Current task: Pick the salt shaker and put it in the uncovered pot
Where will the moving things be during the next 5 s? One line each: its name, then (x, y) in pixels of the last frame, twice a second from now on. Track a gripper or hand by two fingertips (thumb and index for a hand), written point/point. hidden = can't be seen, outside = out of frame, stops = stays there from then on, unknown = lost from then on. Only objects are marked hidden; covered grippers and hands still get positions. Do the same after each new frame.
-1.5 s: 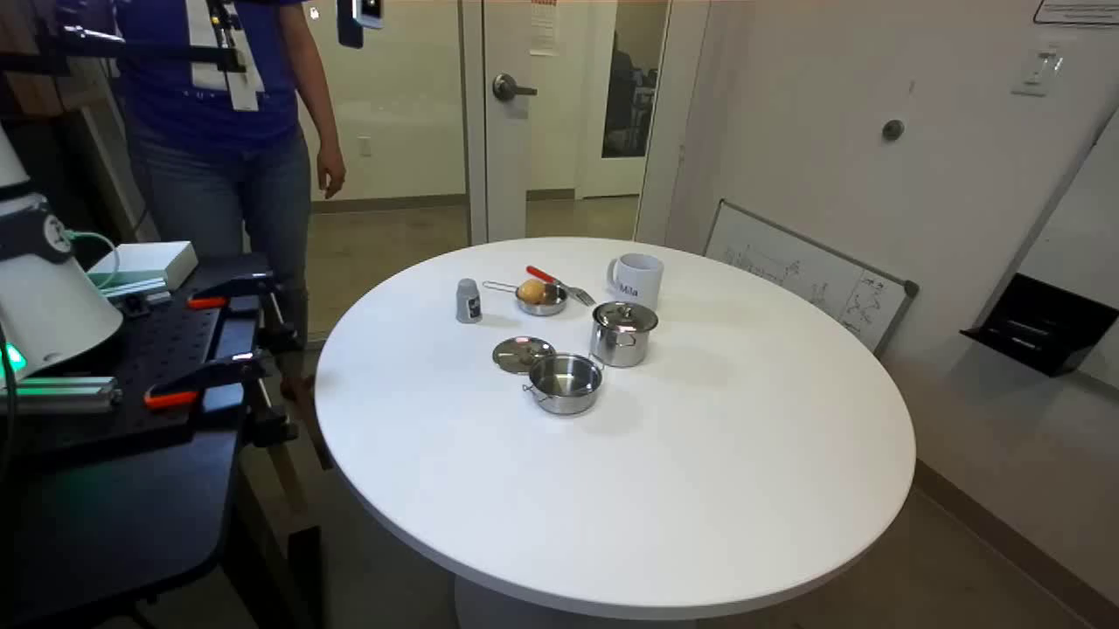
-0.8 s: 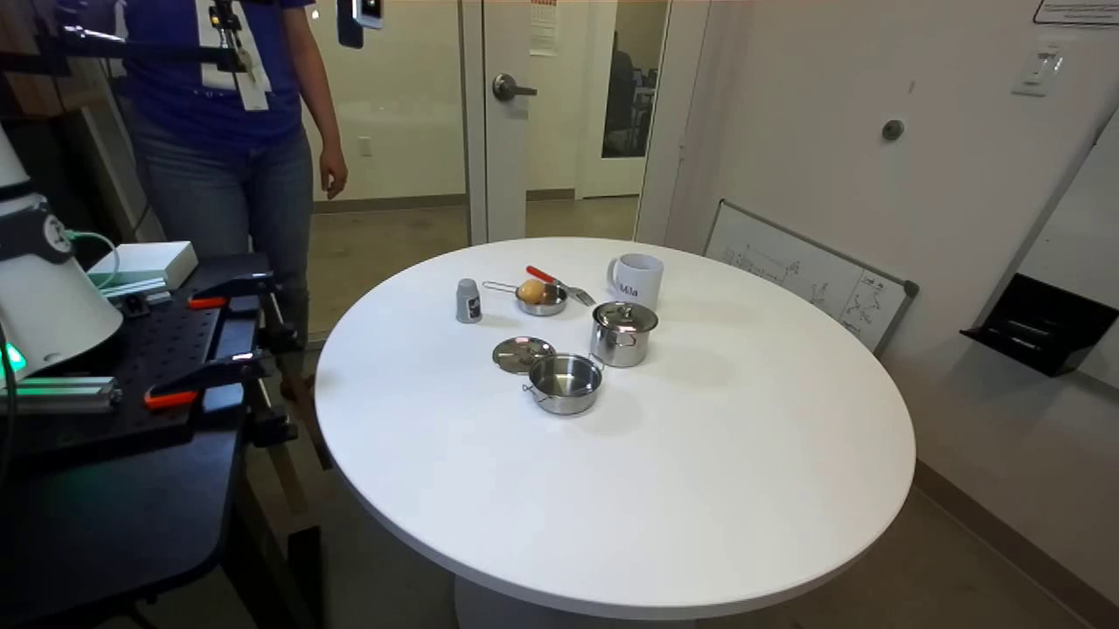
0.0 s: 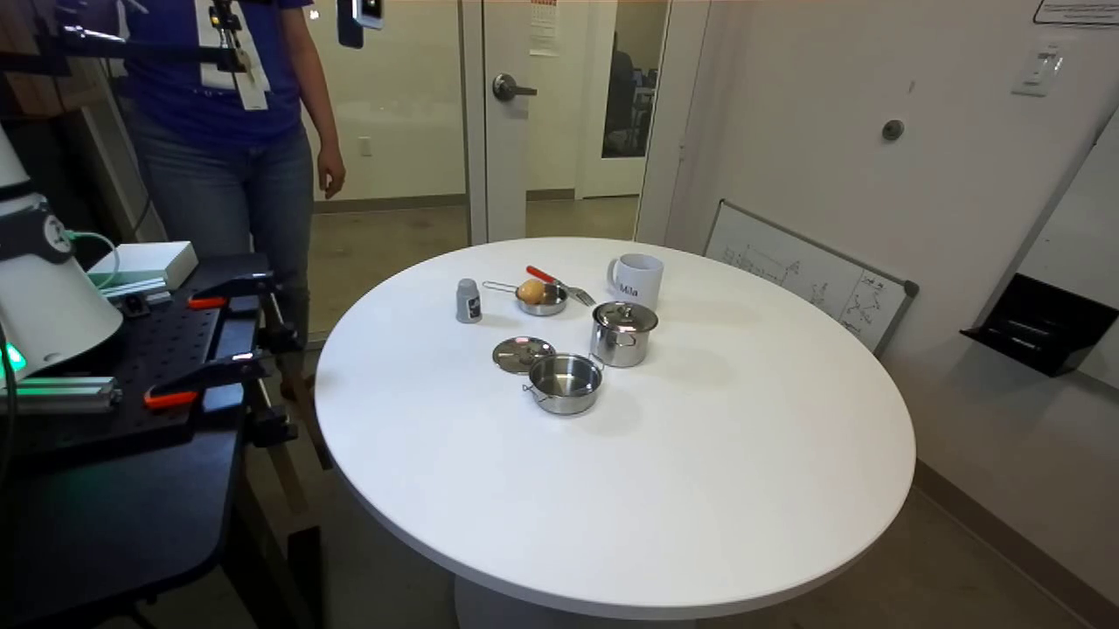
human hand on the left: outside outside outside (189, 16)/(217, 28) outside (125, 0)/(148, 5) (150, 1)/(176, 5) (145, 7)/(173, 14) (139, 10)/(167, 20) (128, 0)/(156, 6) (139, 0)/(168, 9)
gripper: (374, 27)/(357, 49) (388, 35)/(365, 54) (445, 80)/(405, 90) (473, 155)/(421, 150) (473, 165)/(420, 158) (488, 182)/(435, 175) (498, 195)/(449, 189) (486, 221)/(439, 210) (487, 259)/(442, 245) (489, 262)/(444, 247) (477, 281)/(434, 263)

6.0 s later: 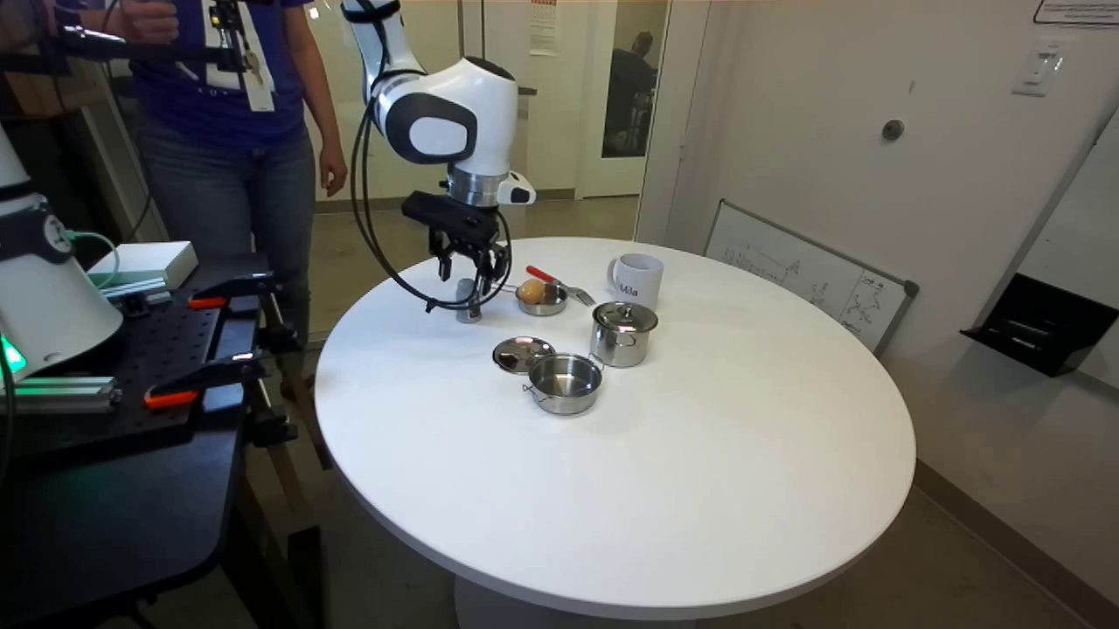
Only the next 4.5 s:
grey salt shaker: (469, 301) (464, 298) (467, 290) (470, 268) (488, 273) (501, 288) (537, 317) (571, 350) (575, 364) (574, 374)
human hand on the left: (147, 2)/(177, 12) (147, 0)/(175, 9) outside outside outside (171, 0)/(198, 7) (178, 0)/(205, 9) stops
gripper: (483, 295)/(448, 280) (477, 294)/(458, 287) (481, 286)/(462, 279) (485, 264)/(464, 256) (502, 266)/(481, 258) (505, 273)/(484, 265) (557, 313)/(536, 304) (589, 345)/(569, 334) (592, 358)/(573, 346) (597, 364)/(565, 341)

